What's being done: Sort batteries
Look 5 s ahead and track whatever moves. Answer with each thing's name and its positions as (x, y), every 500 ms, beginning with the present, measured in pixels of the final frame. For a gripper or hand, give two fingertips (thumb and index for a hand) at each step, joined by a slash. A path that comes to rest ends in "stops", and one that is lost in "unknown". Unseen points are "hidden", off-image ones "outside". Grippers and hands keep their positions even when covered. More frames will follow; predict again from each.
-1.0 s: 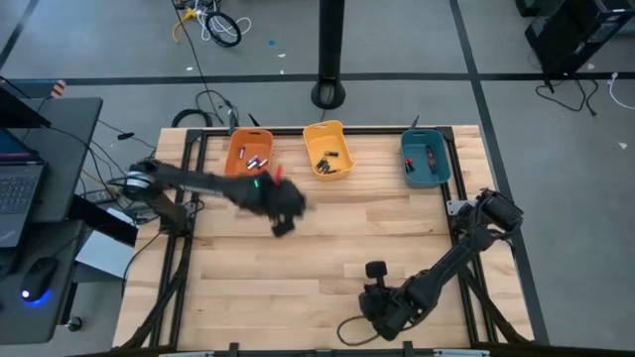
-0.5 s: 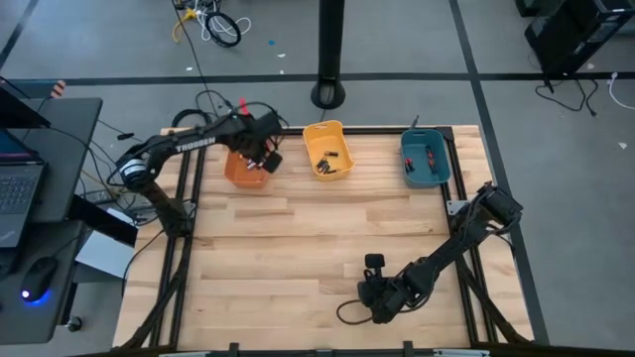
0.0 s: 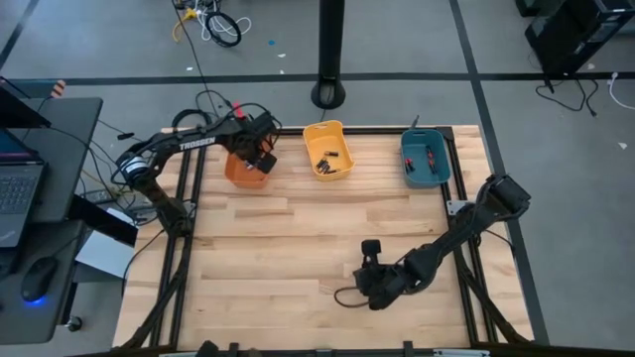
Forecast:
robot's left gripper: (251, 156)/(253, 157) (256, 158)/(259, 159) (258, 156)/(263, 160) (275, 149)/(279, 154) (285, 158)/(288, 162) (298, 169)/(299, 171) (298, 162)/(299, 164) (285, 160)/(287, 162) (271, 169)/(272, 171) (263, 173)/(263, 176) (257, 180)/(257, 182)
robot's right gripper: (355, 273)/(354, 273) (346, 254)/(346, 254) (341, 235)/(341, 235) (335, 215)/(335, 215) (337, 179)/(337, 179) (355, 156)/(355, 156) (351, 169)/(351, 169) (344, 180)/(344, 180) (349, 201)/(349, 201) (371, 206)/(371, 206) (383, 207)/(383, 207)

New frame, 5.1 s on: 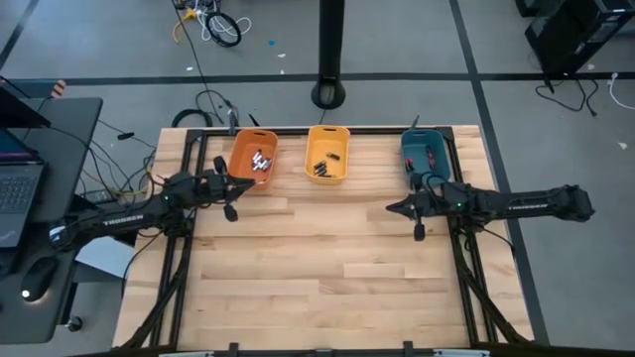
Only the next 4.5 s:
human hand: outside outside outside outside outside outside outside outside (47, 311)/(29, 285) (52, 291)/(35, 267)
robot's left gripper: (255, 181)/(256, 183) (246, 190)/(246, 192) (248, 196)/(248, 198) (247, 194)/(247, 196) (247, 189)/(248, 191) stops
robot's right gripper: (386, 208)/(386, 207) (397, 207)/(397, 207) (396, 206)/(396, 206) (393, 198)/(393, 198) (394, 188)/(395, 188) (396, 183)/(396, 182) stops

